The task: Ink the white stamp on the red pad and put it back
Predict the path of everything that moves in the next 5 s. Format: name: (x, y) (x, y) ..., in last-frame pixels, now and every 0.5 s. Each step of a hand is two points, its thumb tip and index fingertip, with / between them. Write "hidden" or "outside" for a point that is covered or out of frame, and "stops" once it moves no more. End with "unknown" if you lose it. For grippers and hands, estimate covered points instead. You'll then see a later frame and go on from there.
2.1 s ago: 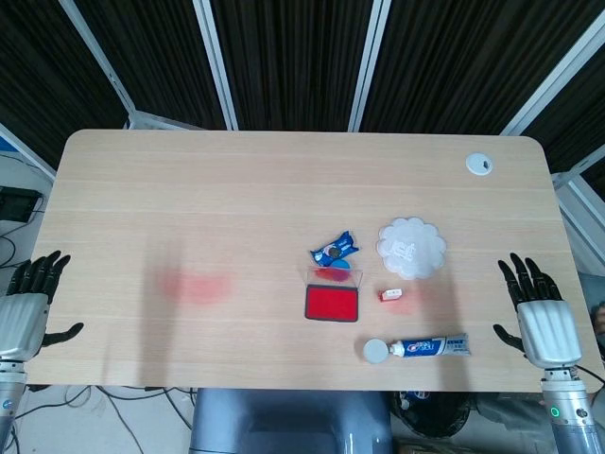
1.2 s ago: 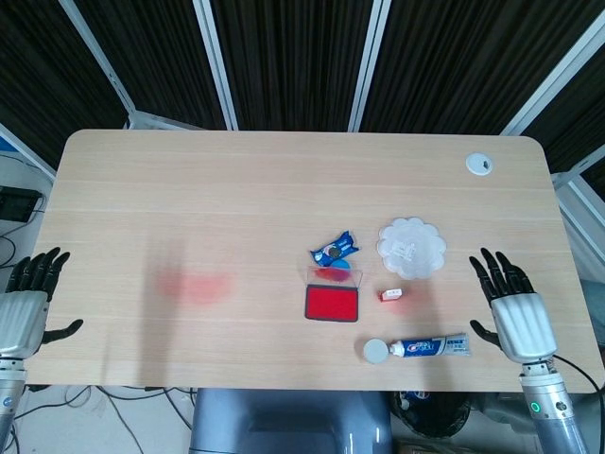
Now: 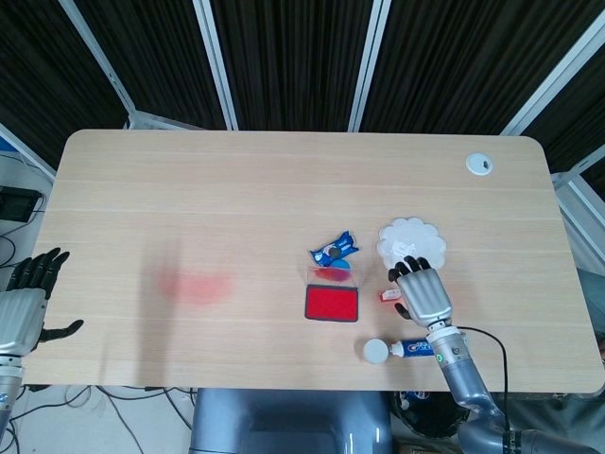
white stamp: (390, 295) (390, 295) (390, 295) (390, 295) (390, 295) (391, 294) (389, 293) (382, 295) (358, 303) (336, 303) (329, 302)
right robot hand: (396, 305)/(390, 279) (391, 302)/(386, 278) (390, 300)/(385, 282) (389, 300)/(385, 287) (389, 299)/(387, 288) (391, 299)/(388, 288) (389, 298)/(386, 287) (381, 299)/(378, 289) (358, 308)/(354, 297) (336, 307)/(331, 295) (330, 306)/(324, 294)

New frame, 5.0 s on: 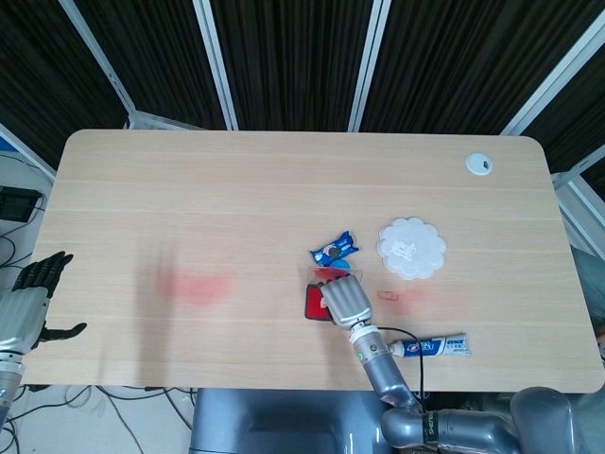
white stamp: (329, 302) (328, 303) (325, 301) (323, 298) (322, 301) (323, 300) (337, 292) (376, 285) (397, 286) (399, 290) (401, 293)
right robot hand: (330, 306)/(324, 294) (329, 307)/(323, 295) (327, 305)/(321, 293) (325, 303)/(319, 291) (323, 306)/(319, 293) (324, 305)/(320, 293) (337, 298)/(333, 286) (377, 291)/(374, 279) (397, 291)/(396, 279) (399, 296)/(397, 284) (400, 298)/(398, 286)

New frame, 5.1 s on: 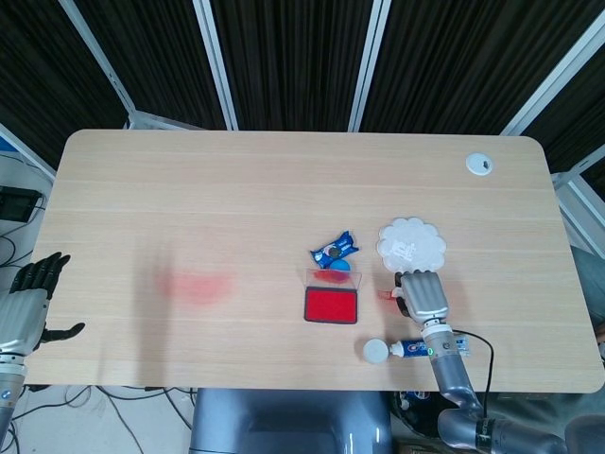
right robot hand: (400, 299)/(398, 287) (400, 301)/(399, 288) (401, 303)/(399, 290) (400, 302)/(398, 290) (401, 302)/(397, 290) (402, 302)/(396, 289) (401, 302)/(396, 288) (399, 302)/(394, 288) (399, 302)/(393, 288) (399, 302)/(390, 283) (400, 300)/(386, 265)

